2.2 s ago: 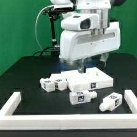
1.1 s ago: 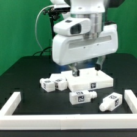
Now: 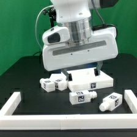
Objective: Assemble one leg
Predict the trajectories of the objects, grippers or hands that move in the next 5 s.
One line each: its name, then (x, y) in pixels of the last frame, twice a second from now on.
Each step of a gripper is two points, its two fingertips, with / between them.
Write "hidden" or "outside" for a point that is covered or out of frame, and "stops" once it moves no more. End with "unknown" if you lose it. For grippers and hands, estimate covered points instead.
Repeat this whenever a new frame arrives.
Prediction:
white table leg with tags: (82, 97) (82, 97) (82, 97) (82, 97) (82, 97) (82, 97) (82, 97) (81, 96) (77, 92) (67, 87) (59, 86)
gripper: (72, 80)/(94, 76) (75, 81)/(97, 79) (81, 84)/(103, 82) (78, 86)/(100, 85) (78, 87)/(99, 87) (67, 88)/(86, 89) (67, 95)/(86, 96) (70, 98)/(88, 99) (75, 98)/(83, 99) (62, 89)/(71, 89) (53, 90)/(62, 90)

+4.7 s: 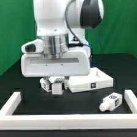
white table leg with tags: (59, 86) (59, 87) (47, 99) stops
gripper: (53, 89)/(62, 89) (53, 91)/(62, 91) (40, 103)/(49, 103) (38, 101)/(57, 100) (56, 89)/(78, 90) (59, 90)/(81, 92) (79, 94)/(98, 99) (88, 94)/(108, 99) (97, 94)/(118, 99) (100, 100)/(121, 105) (106, 101)/(115, 103)

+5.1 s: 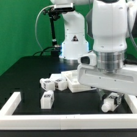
white table leg with tags: (112, 102) (98, 86) (101, 87) (100, 82) (102, 77) (104, 74) (107, 70) (111, 70) (115, 72) (121, 75) (126, 79)
gripper: (106, 101)/(115, 103) (93, 85)/(100, 88) (95, 85)/(102, 88) (95, 77)/(101, 80) (97, 74)/(102, 78) (101, 70)/(104, 74) (103, 67)/(105, 71) (110, 68)/(110, 72) (114, 67)/(113, 71) (122, 73)/(122, 77) (125, 76)/(126, 80)

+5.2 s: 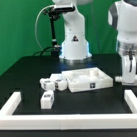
gripper: (126, 77)/(127, 81) (126, 76)/(127, 82) (114, 61)/(118, 69) (113, 63)/(116, 71) (93, 63)/(99, 70) (89, 64)/(95, 72) (76, 66)/(88, 71) (73, 67)/(86, 71) (66, 69)/(82, 71) (63, 71)/(79, 72) (55, 75)/(71, 77)

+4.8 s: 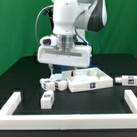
white square tabletop: (87, 80) (86, 81) (84, 82) (85, 83) (88, 83) (92, 90) (93, 92) (98, 97) (102, 102) (103, 103) (103, 103)
white table leg with tags: (48, 85) (47, 85) (47, 85) (44, 85) (37, 86) stops
white table leg with tags: (59, 83) (57, 84) (56, 84) (54, 84) (51, 83) stops
gripper: (55, 74)/(71, 75) (57, 76)/(72, 78) (60, 77)/(70, 78) (61, 77)/(63, 77) (66, 76)/(67, 76) (71, 80)/(72, 80) (71, 82)/(73, 82) (73, 91)/(75, 92) (75, 96)/(77, 96) (72, 96)/(79, 98) (65, 85)/(86, 89)

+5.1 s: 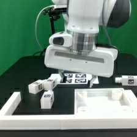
gripper: (67, 82)/(87, 86) (76, 79)/(96, 84) (69, 76)/(89, 80) (64, 77)/(86, 80) (41, 82)/(64, 84) (31, 83)/(54, 85) (29, 87)/(50, 92) (31, 86)/(53, 91) (34, 89)/(54, 93) (37, 89)/(58, 93) (37, 89)/(57, 92)

